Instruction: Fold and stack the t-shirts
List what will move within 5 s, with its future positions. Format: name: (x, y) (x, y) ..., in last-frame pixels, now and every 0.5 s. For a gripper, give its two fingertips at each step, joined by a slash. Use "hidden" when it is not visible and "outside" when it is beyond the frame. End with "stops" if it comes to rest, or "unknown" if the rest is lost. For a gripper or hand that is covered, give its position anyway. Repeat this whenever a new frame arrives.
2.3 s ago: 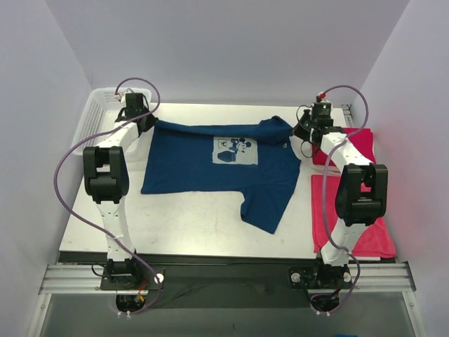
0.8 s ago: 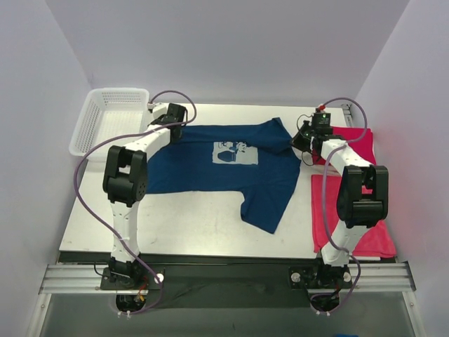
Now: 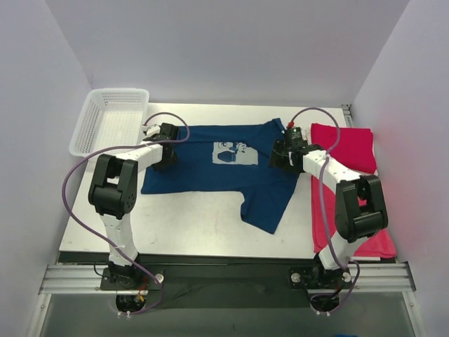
blue printed t-shirt: (229, 167) (227, 171) (231, 186) stops
robot's left gripper: (157, 168)/(169, 162) (156, 177)/(170, 170) (154, 191)/(169, 184) (175, 162)/(191, 155) (202, 147)/(217, 142) (186, 150)/(201, 144) (180, 150)/(194, 144) (179, 150)/(194, 144) (179, 151)/(193, 144) (178, 151)/(187, 145) (177, 151)/(187, 144)
robot's right gripper: (270, 166)/(282, 168) (276, 186)/(286, 188) (292, 208)/(301, 211) (292, 169)/(302, 172) (278, 133)/(285, 134) (276, 124)/(282, 125) (268, 128)/(274, 127) (270, 132)/(278, 131) (278, 133)/(278, 133) (288, 132)/(288, 132) (288, 131)/(288, 131)

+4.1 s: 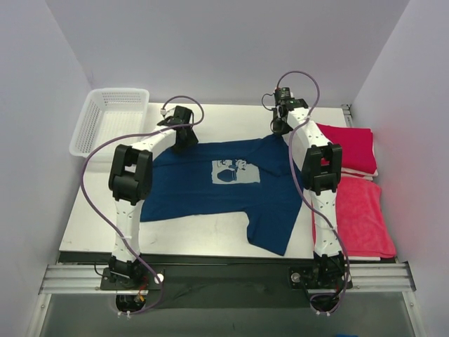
blue printed t-shirt: (231, 187) (231, 185) (231, 184) (231, 185) (232, 185) (233, 184) (226, 182) (219, 177) (217, 176) (219, 179) (223, 182)
robot's left gripper: (179, 151)/(192, 144) (178, 151)/(187, 144) (177, 151)/(186, 144) (177, 151)/(186, 145) (183, 151)/(195, 145) (205, 157)/(219, 154) (176, 156)/(190, 151) (177, 152)/(191, 148) (170, 144)/(184, 138) (165, 154)/(179, 149) (165, 152)/(179, 146)
robot's right gripper: (279, 133)/(279, 133) (289, 131)/(289, 131) (290, 129)/(290, 129) (294, 118)/(300, 122) (286, 135)/(292, 138) (286, 155)/(291, 157) (284, 163)/(288, 164) (272, 160)/(277, 161) (256, 152)/(260, 152) (267, 157)/(269, 158) (283, 168)/(284, 169)

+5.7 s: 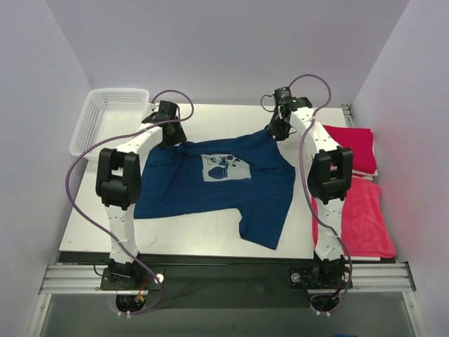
blue printed t-shirt: (223, 183) (224, 183) (228, 182) (233, 181) stops
robot's left gripper: (167, 147)/(182, 141) (164, 146)/(178, 140) (162, 148)/(176, 142) (166, 148)/(180, 142) (162, 144)/(175, 139) (162, 137)/(176, 130) (162, 157)/(177, 150) stops
robot's right gripper: (270, 138)/(273, 139) (267, 152)/(269, 153) (284, 153)/(285, 154) (289, 156)/(290, 156) (294, 160)/(294, 160) (286, 147)/(291, 149) (274, 168)/(279, 168) (271, 171)/(276, 170) (277, 168)/(277, 168) (278, 162)/(278, 162) (272, 156)/(277, 156)

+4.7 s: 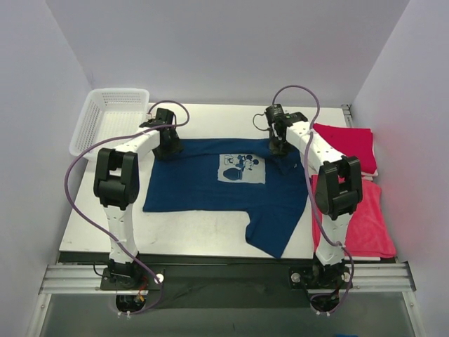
robot's left gripper: (164, 158)/(179, 152) (165, 158)/(179, 152) (184, 156)/(198, 151) (199, 152)/(214, 148) (199, 153)/(214, 149) (201, 153)/(215, 148) (204, 152)/(218, 148) (204, 153)/(218, 148) (204, 153)/(218, 148) (207, 153)/(222, 149) (240, 168)/(252, 161)
robot's right gripper: (276, 156)/(276, 156) (274, 157)/(280, 157) (283, 175)/(283, 175) (276, 172)/(279, 173) (273, 169)/(276, 169) (274, 168)/(274, 168) (273, 163)/(279, 164) (275, 170)/(278, 171) (277, 173)/(277, 173) (280, 166)/(280, 166) (286, 166)/(286, 166)

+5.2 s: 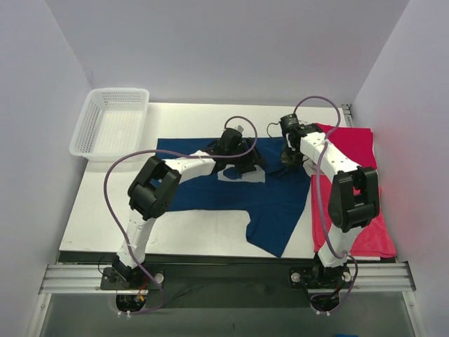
robot's left gripper: (255, 168)/(266, 161) (261, 172)/(269, 167) (267, 171)/(275, 167) (269, 168)/(275, 165) (271, 166)/(271, 166) (264, 166)/(264, 166) (262, 159)/(262, 159) (252, 178)/(257, 179) (230, 175)/(244, 175) (191, 156)/(203, 152) (173, 163)/(185, 158)
robot's right gripper: (287, 166)/(287, 166) (287, 160)/(287, 160) (286, 158)/(286, 158) (287, 158)/(287, 158) (287, 158)/(287, 158) (290, 162)/(290, 162) (296, 161)/(296, 161) (299, 183)/(300, 183) (299, 180)/(304, 182) (285, 179)/(289, 181) (288, 189)/(288, 189)

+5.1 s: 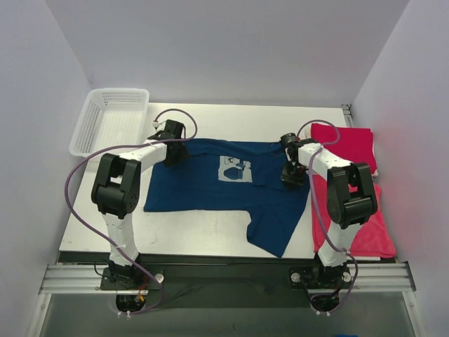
robot's left gripper: (172, 163)/(184, 157) (165, 161)/(177, 155) (161, 160)/(173, 153) (162, 151)/(173, 145) (163, 154)/(170, 150) (162, 157)/(165, 156) (161, 157)/(161, 157) (158, 149)/(158, 149) (155, 150)/(155, 150) (147, 159)/(160, 152) (164, 177)/(180, 172)
robot's right gripper: (288, 189)/(288, 189) (293, 182)/(293, 182) (297, 200)/(297, 200) (290, 191)/(293, 192) (283, 187)/(286, 187) (280, 189)/(282, 190) (279, 190)/(282, 190) (279, 191)/(281, 192) (279, 192)/(281, 192) (278, 191)/(281, 192) (294, 194)/(302, 196)

